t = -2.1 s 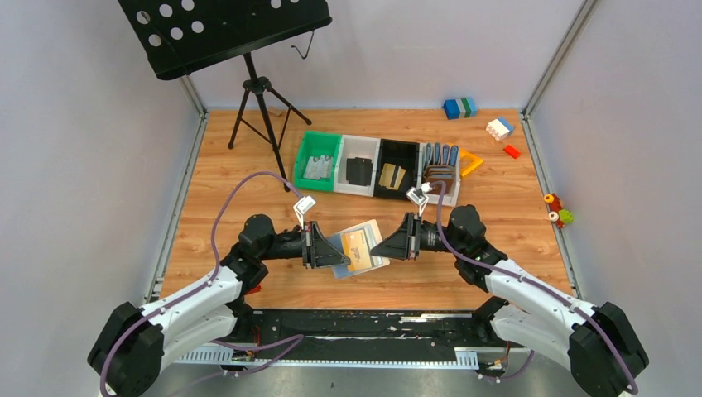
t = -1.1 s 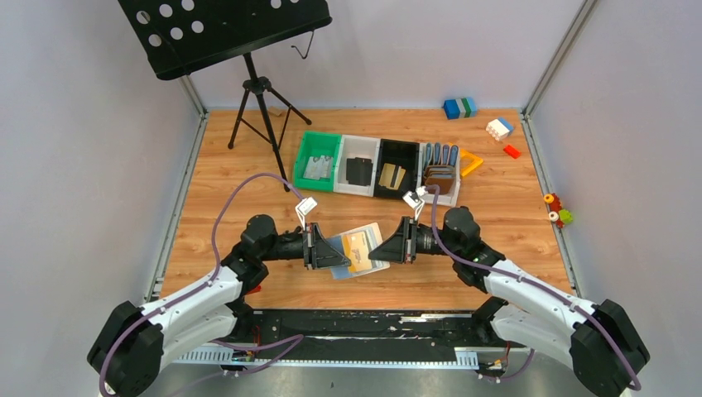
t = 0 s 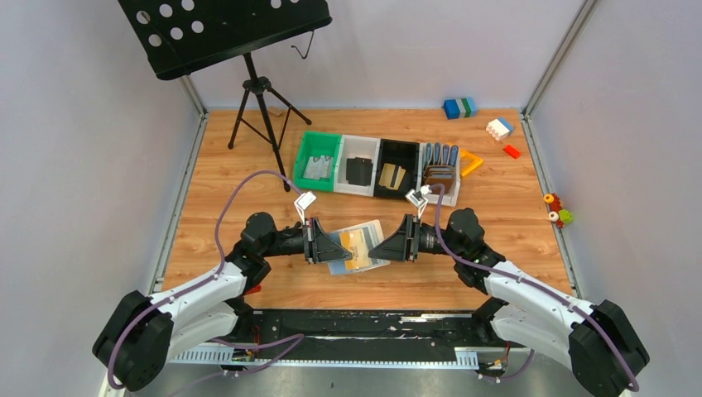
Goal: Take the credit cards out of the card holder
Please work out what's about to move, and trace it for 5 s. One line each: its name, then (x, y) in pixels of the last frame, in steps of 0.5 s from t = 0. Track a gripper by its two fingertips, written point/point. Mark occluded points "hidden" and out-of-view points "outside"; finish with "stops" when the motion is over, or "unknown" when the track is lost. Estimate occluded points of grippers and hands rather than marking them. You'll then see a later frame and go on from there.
card holder: (356, 248) (363, 250) (393, 241) (424, 236) (442, 230) (443, 228) (420, 230) (393, 233) (380, 234) stops
gold credit card: (354, 249) (356, 253) (348, 230) (368, 192) (388, 168) (394, 173) (394, 179) stops
gold credit card: hidden hidden (403, 239) (427, 236) (445, 231) (445, 229) (424, 231) (400, 233) (387, 234) stops
robot's left gripper: (351, 254)/(351, 254) (351, 258)/(351, 258) (343, 238)/(343, 238) (365, 201)/(365, 201) (392, 166)/(392, 166) (391, 169)/(399, 170) (364, 174)/(383, 177) (332, 225)/(350, 235) (340, 239)/(349, 247) (346, 251)/(346, 253) (352, 245)/(349, 247)
robot's right gripper: (369, 253)/(371, 252) (369, 254)/(370, 254) (400, 241)/(400, 241) (432, 242)/(432, 242) (444, 237)/(445, 237) (445, 234)/(446, 234) (428, 234)/(428, 234) (397, 238)/(397, 238) (391, 240)/(391, 240) (392, 235)/(392, 235) (392, 234)/(391, 234)

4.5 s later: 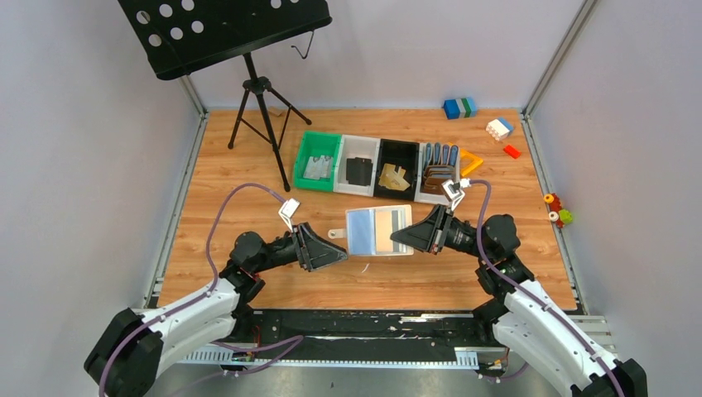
card holder: (380, 230) (380, 229) (376, 237) (373, 244) (370, 252) (366, 258) (365, 260) (362, 260) (362, 261) (365, 262) (368, 263)
gold credit card: (387, 231) (387, 230) (385, 237) (382, 245) (380, 252) (376, 259) (375, 261) (373, 260) hidden hidden hidden
robot's left gripper: (345, 251)/(346, 253) (352, 245)/(349, 247) (350, 240)/(349, 241) (350, 244)/(350, 244) (349, 259)/(349, 259) (349, 264)/(349, 264) (349, 264)/(349, 264) (351, 265)/(351, 265) stops
robot's right gripper: (392, 235)/(392, 235) (392, 234)/(391, 234) (393, 236)/(393, 236) (387, 239)/(387, 239) (382, 256)/(383, 256) (380, 264)/(385, 265) (381, 265)/(383, 266) (375, 266)/(375, 266) (373, 265)/(374, 265) (371, 266)/(377, 266) (371, 266)/(384, 266)

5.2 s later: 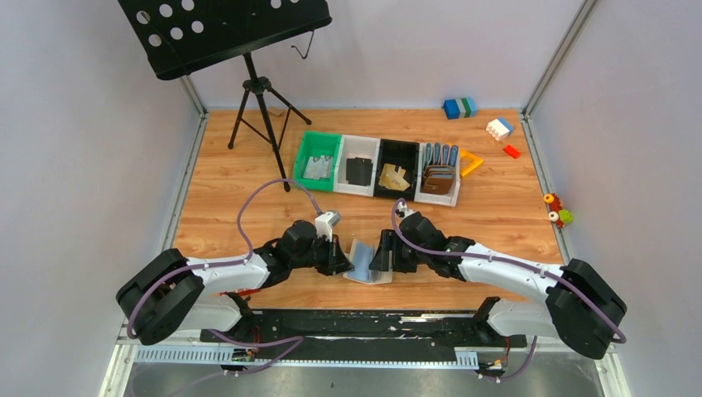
robot's right gripper: (371, 266)/(386, 267) (367, 266)/(389, 266) (362, 265)/(387, 265) (359, 260)/(383, 261) (384, 268)/(390, 269) stops

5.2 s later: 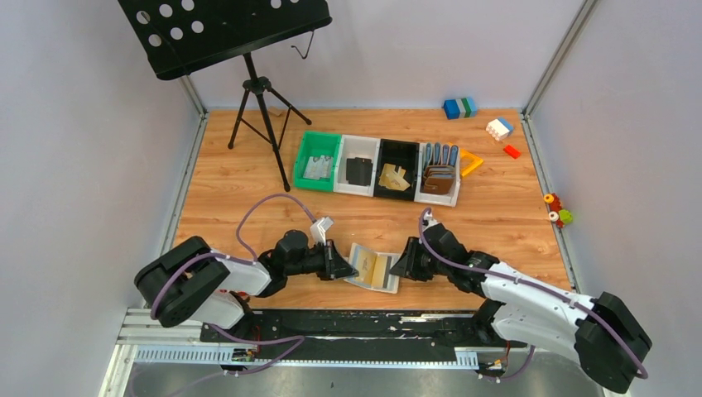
card holder: (373, 269) (372, 257) (373, 256) (375, 253) (378, 252) (376, 249) (362, 247) (353, 250) stops
gold credit card: (366, 265) (362, 254) (363, 254) (365, 251) (367, 249) (371, 248) (384, 238) (394, 206) (396, 176) (391, 171) (388, 177)
robot's left gripper: (358, 272)/(358, 272) (353, 261)/(353, 261) (355, 261)/(355, 261) (356, 258)/(356, 258) (357, 257)/(357, 257) (355, 253)/(355, 253) (344, 249)/(344, 249) (337, 258)/(337, 258) stops
robot's right gripper: (391, 271)/(396, 271) (395, 253)/(402, 253) (378, 256)/(381, 255) (376, 259)/(377, 259) (372, 258)/(372, 258) (376, 258)/(376, 258) (387, 252)/(387, 252) (401, 206)/(401, 206) (401, 177)/(401, 177) (394, 176)/(395, 176) (391, 165)/(407, 168)

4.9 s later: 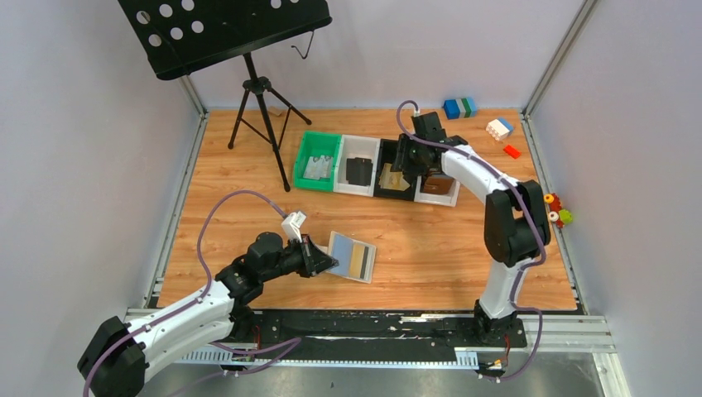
card holder: (351, 257) (357, 250) (365, 242) (369, 238) (371, 238) (372, 239) (377, 241) (382, 244) (379, 246) stops
robot's left gripper: (337, 261)/(337, 261) (343, 255)/(343, 255) (347, 246)/(347, 246) (349, 243)/(349, 243) (349, 242)/(349, 242) (349, 244)/(349, 244) (343, 248)/(349, 249) (336, 245)/(344, 247) (360, 252)/(363, 253) (365, 255)/(368, 255) (371, 255)/(373, 254)
robot's right gripper: (394, 168)/(403, 170) (387, 192)/(411, 194) (390, 227)/(404, 226) (392, 237)/(396, 237) (395, 240)/(395, 240) (396, 241)/(396, 241) (395, 242)/(395, 242) (398, 245)/(398, 245) (396, 247)/(396, 247) stops

